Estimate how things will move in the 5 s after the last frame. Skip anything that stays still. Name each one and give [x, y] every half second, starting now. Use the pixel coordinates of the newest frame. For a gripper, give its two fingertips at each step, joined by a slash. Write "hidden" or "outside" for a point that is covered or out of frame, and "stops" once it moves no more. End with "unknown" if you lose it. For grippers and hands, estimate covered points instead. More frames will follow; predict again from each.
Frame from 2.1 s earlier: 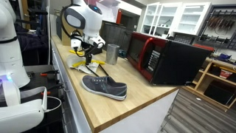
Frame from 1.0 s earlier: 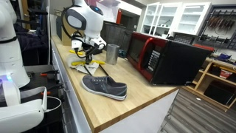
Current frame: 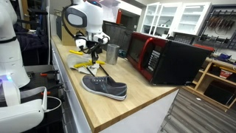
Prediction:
gripper: [94, 64]/[94, 63] [94, 65]/[92, 61] [92, 65]/[91, 63] [94, 65]/[93, 63] [99, 62]/[99, 61] [101, 64]/[100, 58] [102, 63]/[100, 56] [102, 63]/[100, 56] [98, 63]/[97, 56] [94, 67]/[94, 59] [92, 67]/[96, 60]

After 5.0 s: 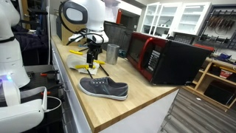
gripper: [92, 67]/[96, 60] [87, 67]/[93, 61] [82, 69]/[91, 65] [80, 70]/[91, 68] [81, 73]/[90, 71] [86, 72]/[89, 71] [86, 72]/[89, 71] [83, 71]/[92, 69] [84, 71]/[92, 69] [88, 71]/[89, 70] [89, 69]/[91, 69]

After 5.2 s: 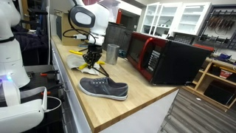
yellow T-handle hex key: [91, 69] [91, 71] [91, 71] [91, 71] [92, 70] [94, 68] [99, 63] [104, 54] [111, 41] [118, 29] [113, 28]
gripper: [90, 68]/[92, 68] [92, 67]/[93, 66] [88, 69]/[94, 67] [91, 72]/[94, 71] [92, 72]/[94, 71] [94, 69]/[95, 68] [96, 65]/[97, 64] [107, 54]/[108, 53] [114, 41]/[115, 40] [117, 29]/[118, 27] [113, 26]/[114, 25]

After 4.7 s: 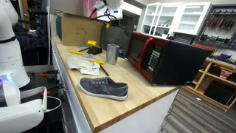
yellow T-handle hex key: [116, 27] [112, 28] [109, 31] [107, 35] [107, 39] [108, 42] [110, 46] [112, 49] stops
gripper: [116, 26]/[117, 25] [111, 27]/[112, 26] [109, 28]/[110, 27] [108, 32]/[109, 31] [107, 36]/[108, 35] [108, 39]/[109, 38] [111, 44]/[115, 43] [113, 45]/[122, 39] [110, 40]/[116, 33] [107, 39]/[110, 33] [105, 36]/[103, 31]

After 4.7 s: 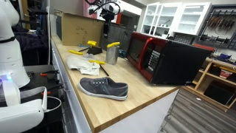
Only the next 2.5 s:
gripper: [106, 38]/[108, 33] [105, 35]/[102, 30] [106, 29]/[98, 25] [104, 24]/[94, 20] [102, 22]/[92, 16] [101, 21]/[91, 16]

